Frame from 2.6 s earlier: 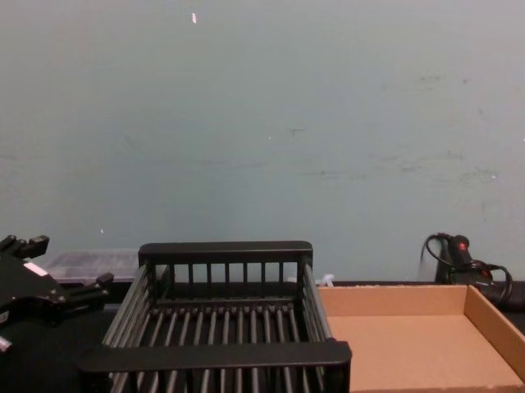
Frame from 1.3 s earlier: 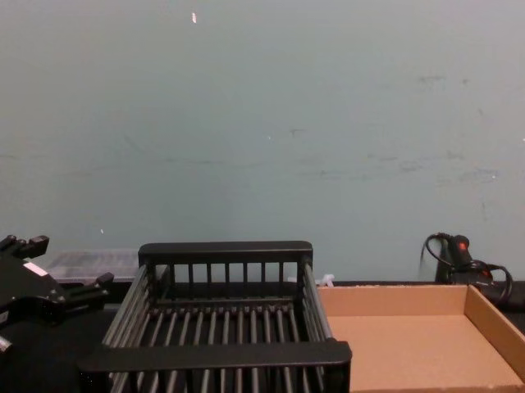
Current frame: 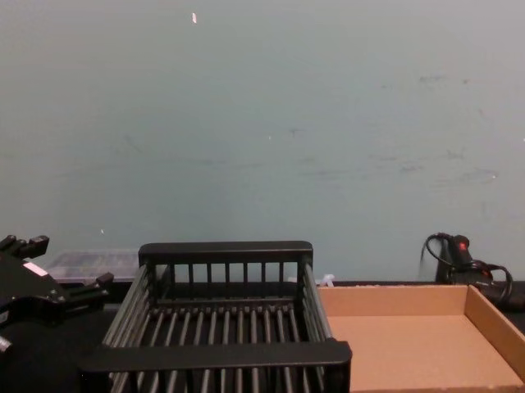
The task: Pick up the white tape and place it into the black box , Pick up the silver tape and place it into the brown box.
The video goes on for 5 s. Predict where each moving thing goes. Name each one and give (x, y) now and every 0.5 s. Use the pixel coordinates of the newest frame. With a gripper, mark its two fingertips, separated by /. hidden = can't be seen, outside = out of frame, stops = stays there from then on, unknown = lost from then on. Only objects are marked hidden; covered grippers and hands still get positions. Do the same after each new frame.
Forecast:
white tape roll: hidden hidden (499, 391) (498, 366) (491, 340) (463, 321) (424, 302) (376, 284) (328, 267) (291, 260) (266, 260)
right gripper: outside outside outside outside (516, 312)/(523, 305) (491, 301)/(500, 294) (450, 282)/(460, 276) (401, 264)/(411, 257) (354, 247)/(365, 240) (316, 238)/(327, 231) (291, 239)/(301, 233)

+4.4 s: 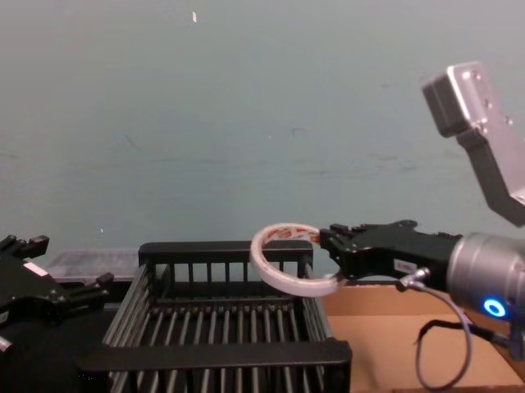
white tape roll: (296, 260) (269, 260) (259, 271) (266, 323) (264, 343) stops
right gripper: (322, 238)/(332, 231) (294, 239)/(304, 233) (282, 239)/(293, 232) (277, 241)/(298, 231) (265, 245)/(308, 225) (260, 248)/(316, 224) (264, 254)/(321, 229) (282, 255)/(340, 232) (299, 265)/(358, 236) (317, 297)/(375, 262) (335, 328)/(393, 289)

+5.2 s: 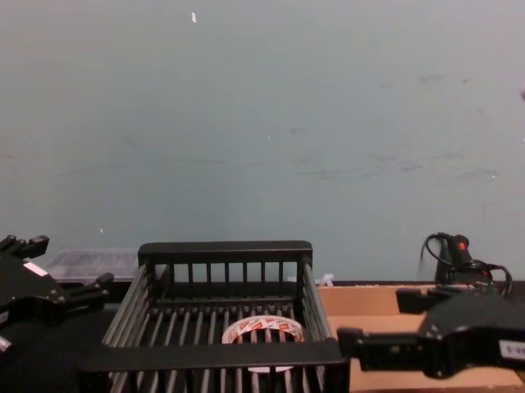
right gripper: (342, 341)/(399, 300) (361, 391)/(420, 366) outside outside outside outside outside outside outside outside outside

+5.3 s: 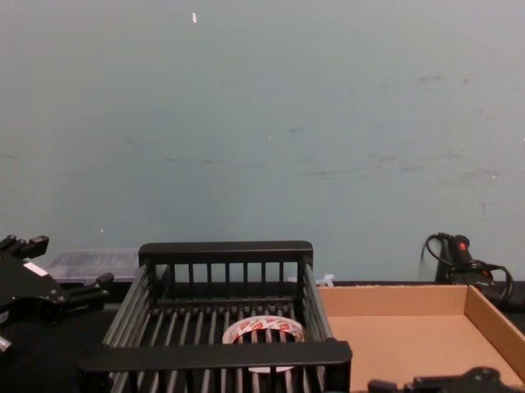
silver tape roll: hidden (355, 367) (370, 316) (388, 282) (410, 259) (420, 256) (427, 258) (416, 270) (410, 284) (413, 299) (418, 314)
right gripper: (358, 391)/(372, 391) (369, 339)/(381, 327) (385, 288)/(398, 278) (403, 259)/(416, 252) (425, 241)/(439, 235) (435, 241)/(449, 236) (442, 246)/(456, 241) (431, 256)/(444, 251) (424, 270)/(437, 265) (427, 284)/(440, 280) (431, 299)/(444, 294)

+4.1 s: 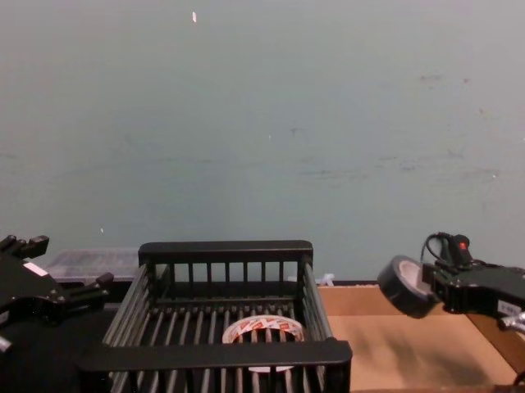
silver tape roll: (409, 287) (414, 302) (419, 317) (431, 335) (444, 345) stops
right gripper: (423, 273)/(436, 268) (428, 287)/(441, 282) (432, 302)/(445, 297) (425, 302)/(449, 295) (413, 303)/(460, 292) (411, 298)/(470, 283) (418, 292)/(482, 274) (433, 292)/(501, 273) (452, 305)/(522, 282) (459, 329)/(523, 304) (457, 335)/(523, 309)

